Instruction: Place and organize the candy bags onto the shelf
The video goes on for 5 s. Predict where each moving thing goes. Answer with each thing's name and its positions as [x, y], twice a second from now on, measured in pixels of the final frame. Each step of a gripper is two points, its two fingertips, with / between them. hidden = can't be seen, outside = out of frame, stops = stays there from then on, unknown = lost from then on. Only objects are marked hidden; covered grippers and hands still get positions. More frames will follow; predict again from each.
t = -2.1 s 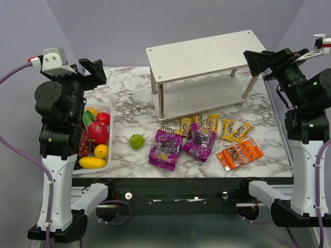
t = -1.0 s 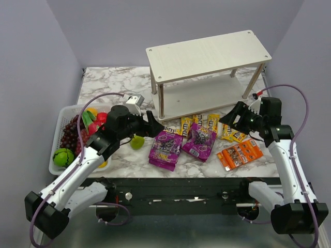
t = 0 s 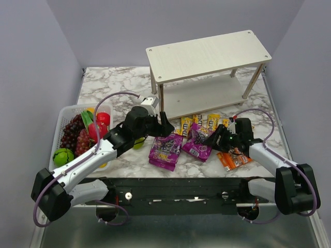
purple grape candy bag: [199, 142] [201, 141] [213, 121] [222, 97] [203, 64] [187, 51] [184, 55] [185, 55] [182, 55] stops
robot's left gripper: [162, 126]/[174, 128] [155, 120]/[169, 121] [147, 109]/[163, 111] [136, 98]/[153, 99] [127, 95]/[146, 93] [126, 94]/[145, 92] [126, 91]/[145, 88] [121, 86]/[140, 83] [119, 85]/[137, 81] [117, 86]/[135, 82] [116, 89]/[134, 84]
robot's right gripper: [205, 142]/[211, 147] [209, 140]/[209, 140] [218, 119]/[218, 119] [228, 95]/[228, 95] [210, 57]/[210, 57] [192, 49]/[192, 49] [189, 44]/[191, 46] [200, 42]/[208, 43] [182, 40]/[193, 39] [179, 35]/[192, 33] [172, 39]/[185, 36]

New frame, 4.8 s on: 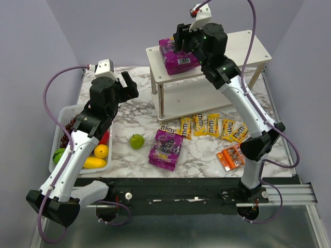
robot's left gripper: [116, 88]/[135, 83] [115, 93]/[133, 88] [115, 93]/[133, 89] [119, 102]/[137, 98] [140, 125]/[154, 124] [152, 132]/[165, 133] [150, 149]/[160, 150] [149, 159]/[159, 158] [150, 159]/[160, 155] [152, 157]/[161, 154] [153, 153]/[161, 151]
robot's right gripper: [174, 35]/[187, 31] [171, 45]/[183, 42] [175, 32]/[195, 27] [200, 90]/[217, 82] [190, 145]/[200, 142] [176, 133]/[185, 132] [176, 137]/[180, 137] [186, 152]/[190, 151] [178, 142]/[187, 140] [173, 150]/[179, 147] [177, 153]/[177, 153]

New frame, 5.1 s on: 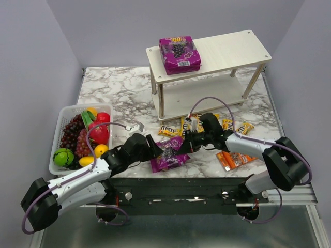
purple grape candy bag: [169, 154] [176, 145] [184, 101] [208, 43] [235, 32] [233, 39] [231, 44] stops
robot's left gripper: [153, 152]/[162, 150] [139, 128]/[151, 124] [120, 121]/[133, 115] [124, 123]/[137, 117] [134, 120]/[147, 116] [132, 117]/[145, 112] [132, 116]/[144, 112] [133, 115]/[145, 111] [133, 116]/[146, 111] [131, 117]/[147, 111] [130, 116]/[147, 112]
robot's right gripper: [178, 153]/[178, 153] [185, 144]/[185, 144] [196, 106]/[196, 106] [224, 41]/[224, 41] [239, 36]/[239, 36] [232, 39]/[238, 47] [242, 39]/[251, 48] [237, 15]/[247, 20] [223, 30]/[232, 33] [236, 21]/[250, 25] [236, 80]/[252, 84]

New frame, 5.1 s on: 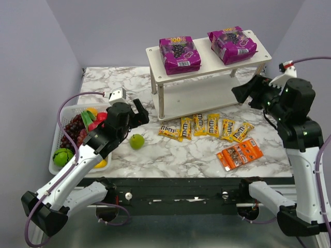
yellow M&M's packet: [186, 128] [186, 128] [186, 128] [185, 127] [184, 124] [184, 124] [185, 124] [188, 145] [190, 152] stops
robot's left gripper: [130, 116]/[147, 112] [136, 123]/[152, 120] [139, 128]/[154, 125] [139, 128]/[154, 125] [137, 127]/[152, 124] [137, 127]/[152, 125] [137, 127]/[152, 125] [141, 128]/[156, 126] [157, 137]/[170, 137] [172, 132]/[183, 134] [181, 137]/[190, 139]
robot's right gripper: [234, 88]/[249, 92] [210, 137]/[219, 141] [195, 144]/[202, 149] [184, 135]/[191, 141] [184, 132]/[187, 135] [187, 129]/[192, 134] [188, 128]/[188, 128] [193, 149]/[193, 149] [198, 150]/[207, 152] [201, 158]/[208, 164] [196, 157]/[202, 165]

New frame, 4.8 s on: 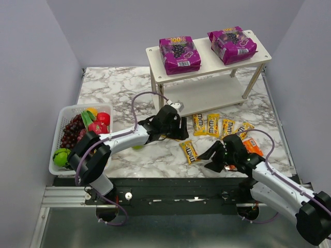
yellow M&M's packet: [190, 152] [190, 152] [190, 152] [190, 152] [192, 145] [186, 120] [175, 108] [168, 102] stops
robot's left gripper: [178, 134]/[188, 136] [183, 139]/[190, 142] [182, 143]/[186, 145] [182, 144]/[185, 144] [172, 135]/[178, 137] [153, 129]/[163, 130] [135, 123]/[146, 122] [130, 121]/[140, 119] [129, 121]/[139, 119] [133, 123]/[143, 121] [137, 125]/[148, 123]
robot's right gripper: [198, 157]/[204, 165] [192, 155]/[197, 162] [192, 156]/[195, 160] [194, 158]/[194, 158] [198, 153]/[198, 153] [192, 122]/[192, 122] [177, 107]/[177, 107] [170, 108]/[170, 108] [167, 102]/[170, 110] [172, 110]/[177, 119] [181, 130]/[189, 136]

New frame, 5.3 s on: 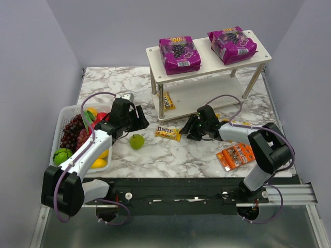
yellow M&M's packet: [169, 133] [168, 133] [171, 138] [177, 147] [177, 150] [175, 150] [176, 148] [178, 147] [179, 138] [183, 116] [186, 101]
robot's left gripper: [137, 125]/[148, 123] [136, 125]/[149, 122] [136, 126]/[149, 123] [144, 131]/[154, 129] [158, 138]/[167, 137] [160, 142]/[169, 142] [163, 144]/[166, 144] [163, 145]/[164, 144] [158, 127]/[162, 127] [150, 123]/[154, 123] [144, 124]/[148, 124]
robot's right gripper: [180, 133]/[187, 137] [179, 134]/[180, 135] [182, 138]/[182, 138] [191, 153]/[191, 153] [185, 150]/[190, 154] [182, 149]/[187, 153] [181, 150]/[184, 152] [183, 151]/[183, 151] [186, 141]/[186, 141] [194, 108]/[194, 108] [189, 106]/[189, 106]

